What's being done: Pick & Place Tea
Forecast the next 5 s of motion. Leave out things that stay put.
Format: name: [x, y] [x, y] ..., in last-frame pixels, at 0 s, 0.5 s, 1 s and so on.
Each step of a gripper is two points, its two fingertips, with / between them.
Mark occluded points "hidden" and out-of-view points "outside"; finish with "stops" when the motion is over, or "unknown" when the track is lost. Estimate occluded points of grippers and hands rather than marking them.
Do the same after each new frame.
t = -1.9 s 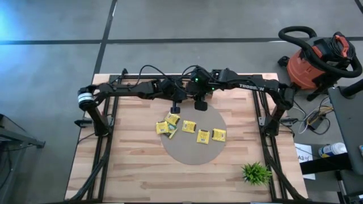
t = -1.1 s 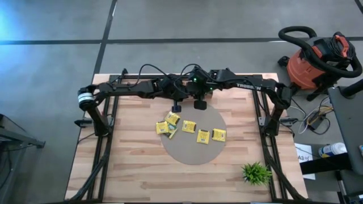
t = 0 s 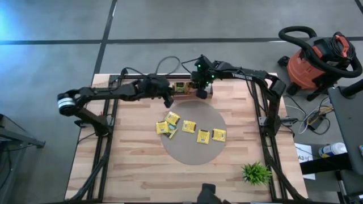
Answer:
robot's left gripper: [174, 90]/[176, 92] [164, 88]/[166, 90] [163, 91]/[165, 93] [161, 96]/[163, 98] [163, 102]/[164, 104] [161, 110]/[163, 112] [163, 118]/[165, 119] [164, 131]/[166, 133] [161, 135]/[162, 137] [154, 131]/[155, 133] [156, 126]/[158, 128]
robot's right gripper: [193, 89]/[193, 89] [195, 90]/[195, 90] [195, 93]/[195, 90] [195, 88]/[196, 83] [190, 96]/[192, 92] [186, 109]/[186, 105] [185, 106]/[185, 103] [189, 123]/[189, 120] [187, 132]/[188, 129] [178, 131]/[180, 129] [171, 137]/[173, 135]

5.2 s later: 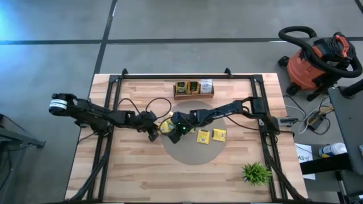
yellow and green tea bag: [219, 135] [223, 135] [223, 134] [222, 133] [223, 133] [223, 133] [223, 133] [223, 133] [222, 133] [217, 132] [212, 132]
robot's left gripper: [158, 127]/[160, 129] [165, 130]/[166, 132] [166, 130]/[167, 132] [167, 130]/[168, 132] [167, 130]/[168, 132] [162, 123]/[163, 126] [166, 120]/[168, 122] [181, 124]/[182, 126] [197, 128]/[197, 130] [190, 133]/[191, 136] [193, 133]/[193, 136]
robot's right gripper: [171, 136]/[173, 134] [174, 137]/[176, 135] [177, 134]/[180, 131] [171, 132]/[173, 130] [167, 133]/[168, 131] [167, 132]/[168, 130] [195, 123]/[197, 121] [219, 128]/[221, 127] [227, 137]/[230, 135] [220, 136]/[222, 135] [210, 136]/[212, 135]

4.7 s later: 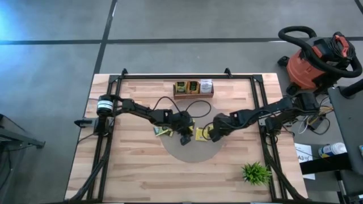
round grey mat: [192, 131] [190, 131] [190, 131] [189, 131] [188, 131] [188, 131] [189, 132] [189, 133] [189, 133] [187, 141] [186, 142]
yellow and green tea bag: [215, 132] [209, 133] [207, 133] [208, 133] [208, 133] [208, 133] [208, 133] [207, 133] [208, 133] [207, 137] [206, 139]
yellow and green tea bag: [161, 130] [158, 128] [158, 128] [157, 128] [156, 127] [155, 127] [156, 128] [157, 129] [157, 129] [148, 142] [145, 148]
yellow and green tea bag: [168, 129] [165, 128] [165, 128] [164, 128] [163, 127] [163, 127] [164, 130] [165, 131] [165, 131] [161, 144] [160, 145]
yellow tea bag: [170, 116] [168, 116] [168, 116] [167, 116] [166, 116] [166, 116] [167, 117] [167, 118] [167, 118] [161, 129] [160, 130]
yellow tea bag: [188, 125] hidden hidden hidden hidden hidden hidden [184, 126] [184, 127] [180, 136] [179, 137]
yellow tea bag: [201, 134] [199, 135] [199, 134] [199, 135] [197, 135] [196, 135] [196, 136] [196, 137] [196, 137] [194, 144] [192, 146]
robot's left gripper: [192, 133]/[193, 136] [196, 134]/[196, 136] [202, 137]/[202, 140] [207, 140]/[207, 143] [204, 140]/[205, 142] [202, 139]/[203, 141] [202, 138]/[203, 140] [204, 138]/[205, 140] stops
robot's right gripper: [216, 135]/[218, 134] [204, 135]/[205, 134] [213, 129]/[214, 128] [215, 134]/[217, 132] [214, 135]/[215, 134] [212, 135]/[214, 134] [213, 131]/[214, 130] [206, 136]/[208, 135] [212, 129]/[213, 128] [205, 138]/[206, 137] [207, 140]/[208, 139]

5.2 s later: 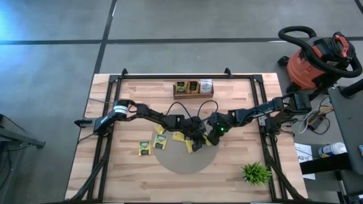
yellow and green tea bag: [206, 139] [203, 132] [204, 99] [209, 112] [200, 124] [195, 125] [193, 125] [193, 123] [192, 122] [188, 112] [186, 110]
robot's left gripper: [205, 139]/[205, 142] [200, 133]/[201, 136] [184, 90]/[186, 93] [185, 91]/[185, 96] [187, 103]/[186, 108] [186, 111]/[185, 116] [192, 117]/[190, 121] [191, 118]/[190, 121] [189, 117]/[189, 117] [186, 110]/[186, 110] [184, 108]/[184, 108]
robot's right gripper: [208, 139]/[208, 139] [206, 131]/[206, 131] [206, 100]/[206, 100] [209, 113]/[209, 113] [200, 125]/[200, 125] [196, 124]/[196, 124] [195, 123]/[195, 123] [194, 120]/[194, 120] [194, 120]/[194, 120] [195, 112]/[195, 112] [194, 108]/[194, 108]

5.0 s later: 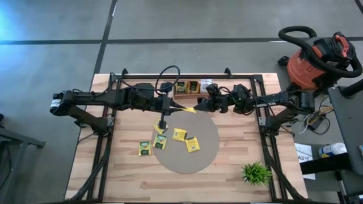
yellow and green tea bag: [186, 110] [185, 111] [183, 111] [176, 114] [167, 116] [169, 119] [171, 119] [173, 119] [176, 111] [179, 100] [181, 89]
robot's left gripper: [184, 108]/[184, 108] [184, 108]/[184, 108] [184, 107]/[184, 107] [171, 112]/[171, 112] [161, 117]/[161, 117] [166, 121]/[166, 121] [170, 122]/[170, 122] [171, 121]/[171, 121] [169, 112]/[169, 113] [160, 90]/[160, 91] [167, 95]/[167, 96]
robot's right gripper: [194, 108]/[194, 108] [195, 110]/[195, 110] [194, 111]/[192, 112] [193, 116]/[190, 116] [189, 123]/[190, 122] [181, 118]/[181, 116] [175, 119]/[176, 117] [176, 120]/[176, 120] [180, 119]/[180, 119] [182, 90]/[182, 90] [183, 89]/[183, 89]

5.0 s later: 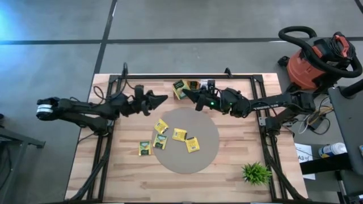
yellow and green tea bag: [181, 89] [178, 89] [177, 90] [177, 90] [177, 90] [177, 90] [177, 91] [175, 97] [174, 103] [179, 104] [182, 106]
robot's left gripper: [167, 95]/[167, 96] [174, 96]/[174, 96] [175, 97]/[175, 97] [175, 97]/[175, 97] [172, 97]/[173, 99] [172, 93]/[172, 95] [176, 94]/[176, 95] [176, 94]/[176, 94] [170, 105]/[170, 105] [176, 107]/[176, 107] [180, 107]/[180, 107]
robot's right gripper: [183, 89]/[183, 89] [178, 90]/[178, 90] [178, 91]/[178, 91] [178, 91]/[178, 91] [178, 90]/[178, 90] [178, 90]/[178, 90] [178, 90]/[178, 90] [178, 92]/[178, 91] [182, 107]/[184, 103] stops

